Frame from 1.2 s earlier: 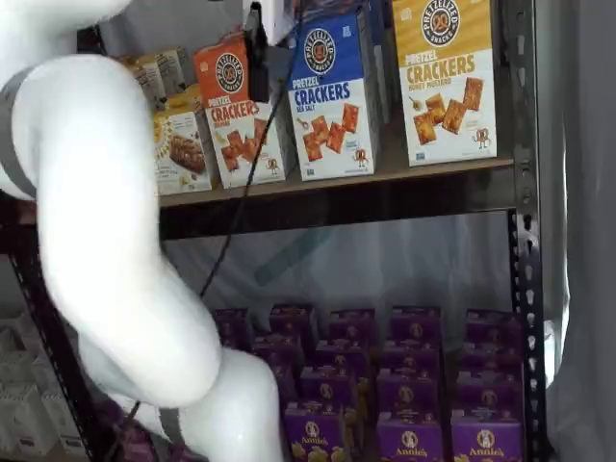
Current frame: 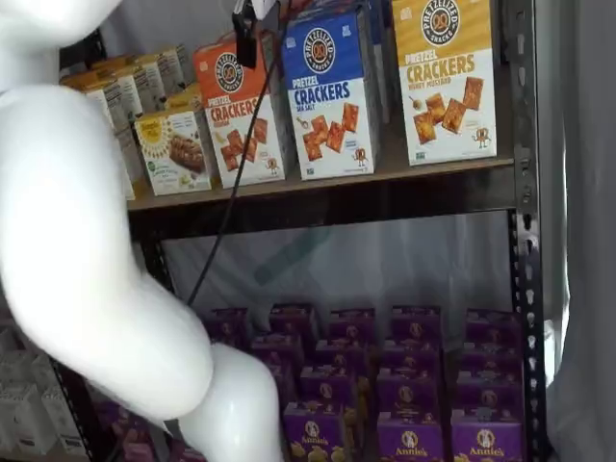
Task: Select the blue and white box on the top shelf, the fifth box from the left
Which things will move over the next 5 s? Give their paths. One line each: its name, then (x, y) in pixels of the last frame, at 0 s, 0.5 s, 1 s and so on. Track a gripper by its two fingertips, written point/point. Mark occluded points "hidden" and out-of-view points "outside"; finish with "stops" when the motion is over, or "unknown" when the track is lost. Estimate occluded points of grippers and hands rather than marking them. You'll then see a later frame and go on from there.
blue and white pretzel crackers box: (331, 94) (331, 94) (331, 94) (331, 95) (328, 96) (327, 96) (327, 97) (326, 97) (325, 97) (321, 97) (310, 103)
robot gripper: (247, 65)/(260, 59) (270, 51)/(280, 46) (292, 50)/(300, 45) (300, 54)/(308, 48) (306, 63)/(313, 55) (309, 67)/(316, 59) (310, 72)/(317, 64) (311, 74)/(317, 67) (310, 74)/(316, 68) (307, 74)/(313, 68) (294, 77)/(300, 71)

